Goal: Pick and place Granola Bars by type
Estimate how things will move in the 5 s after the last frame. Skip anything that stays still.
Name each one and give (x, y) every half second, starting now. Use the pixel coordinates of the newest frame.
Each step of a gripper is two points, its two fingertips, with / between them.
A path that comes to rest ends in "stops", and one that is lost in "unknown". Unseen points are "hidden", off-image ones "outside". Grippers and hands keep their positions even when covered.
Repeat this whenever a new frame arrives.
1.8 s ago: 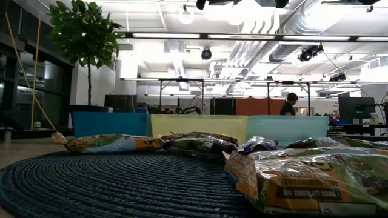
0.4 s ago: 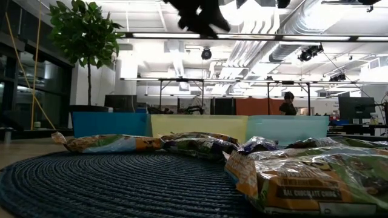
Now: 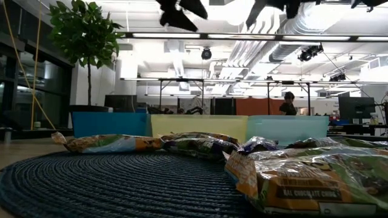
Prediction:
silvery wrapped granola bar: (255, 12) (267, 41) (273, 74) (282, 96) (291, 119) hidden hidden hidden hidden hidden hidden
robot's left gripper: (196, 26)/(206, 13) outside (140, 5)/outside outside outside outside stops
robot's right gripper: outside (260, 29)/(263, 31) (265, 65)/(268, 67) (268, 101)/(272, 101) (280, 116)/(285, 117) (282, 119)/(288, 120) (274, 114)/(283, 117) (255, 69)/(260, 75) (253, 29)/(254, 40) (256, 0)/(252, 17) outside

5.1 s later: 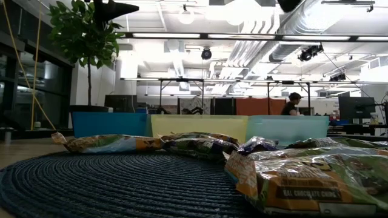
purple wrapped granola bar: (257, 147) (257, 147) (257, 147) (257, 147) (257, 147) (257, 147) (257, 147) (254, 145) (246, 140) (216, 68) hidden
robot's right gripper: outside outside (273, 65)/(246, 64) (279, 86)/(242, 84) (287, 131)/(251, 123) (273, 141)/(240, 133) (278, 161)/(245, 153) (267, 158)/(254, 155) (253, 146)/(245, 144) (208, 70)/(205, 71) outside

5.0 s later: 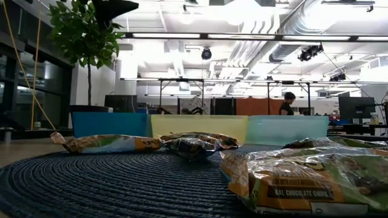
robot's left gripper: outside (136, 11)/outside outside outside outside outside outside outside outside outside (138, 2)/outside

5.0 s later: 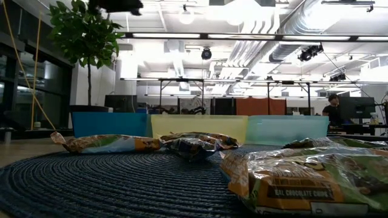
robot's left gripper: (138, 2)/outside outside (128, 0)/outside (125, 64)/(131, 63) (120, 112)/(127, 112) (124, 125)/(132, 124) (125, 126)/(135, 124) (127, 123)/(143, 119) (145, 77)/(157, 70) (159, 2)/outside outside
robot's right gripper: outside outside outside outside outside outside outside outside outside outside outside/(237, 3)

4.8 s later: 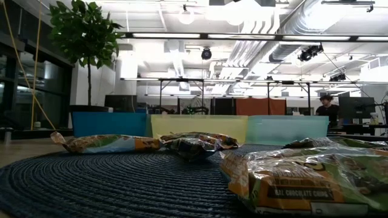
green wrapped granola bar: (338, 146) (338, 146) (338, 146) (338, 146) (338, 146) (336, 146) (332, 146) (325, 141) (307, 110) (293, 40) hidden
orange and green chocolate chip granola bar: (316, 180) (316, 180) (316, 180) (316, 180) (316, 180) (313, 181) (308, 181) stops
robot's right gripper: outside/(234, 0) outside outside outside/(348, 59) outside/(361, 120) outside/(367, 165) outside/(366, 166) outside/(369, 160) (370, 141)/(351, 143) (272, 25)/(268, 34) outside

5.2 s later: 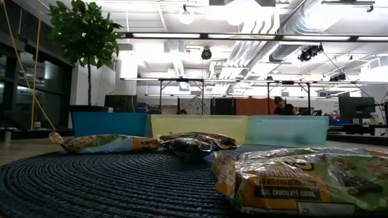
robot's right gripper: outside outside outside outside outside outside outside outside outside outside outside/(189, 9)

